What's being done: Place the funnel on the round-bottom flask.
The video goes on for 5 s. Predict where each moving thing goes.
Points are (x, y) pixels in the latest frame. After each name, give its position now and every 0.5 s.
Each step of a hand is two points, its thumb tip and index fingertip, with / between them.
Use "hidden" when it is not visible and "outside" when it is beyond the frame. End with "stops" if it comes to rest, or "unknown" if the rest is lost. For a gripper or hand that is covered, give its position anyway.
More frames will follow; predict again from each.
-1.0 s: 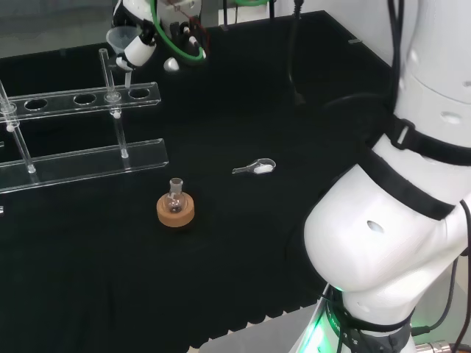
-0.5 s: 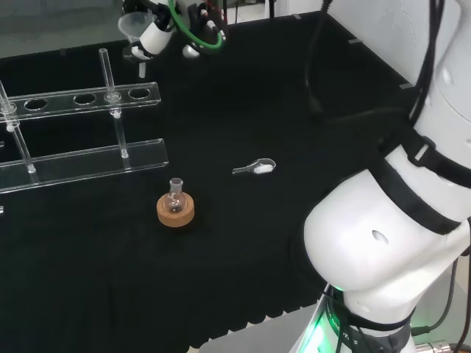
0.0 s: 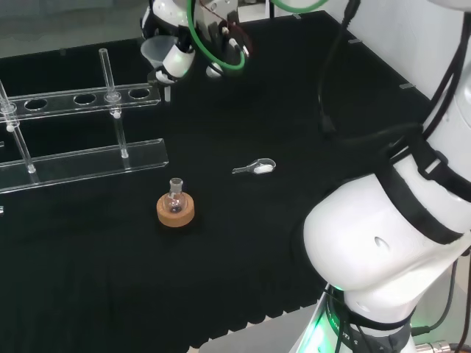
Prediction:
translucent plastic funnel: (161, 61) (174, 81) (184, 96) (185, 112) (176, 125) (173, 138) (170, 144) (167, 146) (172, 143) (170, 146) (174, 154)
white five-fingered robot hand: (153, 79)/(164, 71) (165, 98)/(177, 90) (171, 116)/(186, 106) (171, 131)/(187, 120) (161, 143)/(178, 134) (159, 155)/(175, 146) (155, 161)/(171, 152) (152, 162)/(168, 154) (156, 161)/(173, 151) (155, 163)/(172, 155) (157, 170)/(175, 162)

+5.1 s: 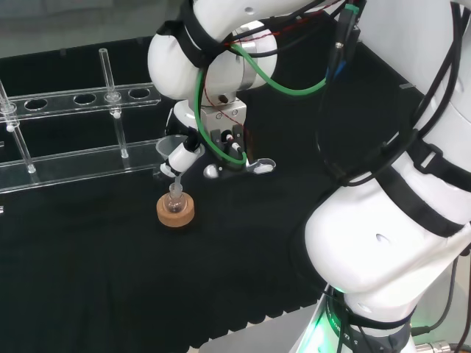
translucent plastic funnel: (174, 156) (169, 160) (168, 160) (171, 166) (172, 166) (171, 167) (168, 169) (163, 170) stops
white five-fingered robot hand: (158, 172)/(176, 164) (152, 176)/(171, 168) (150, 177)/(169, 168) (155, 183)/(173, 174) (156, 183)/(174, 174) (154, 183)/(173, 175) (149, 186)/(169, 177) (144, 186)/(165, 178) (145, 186)/(166, 178) (147, 188)/(165, 176) (150, 188)/(162, 169)

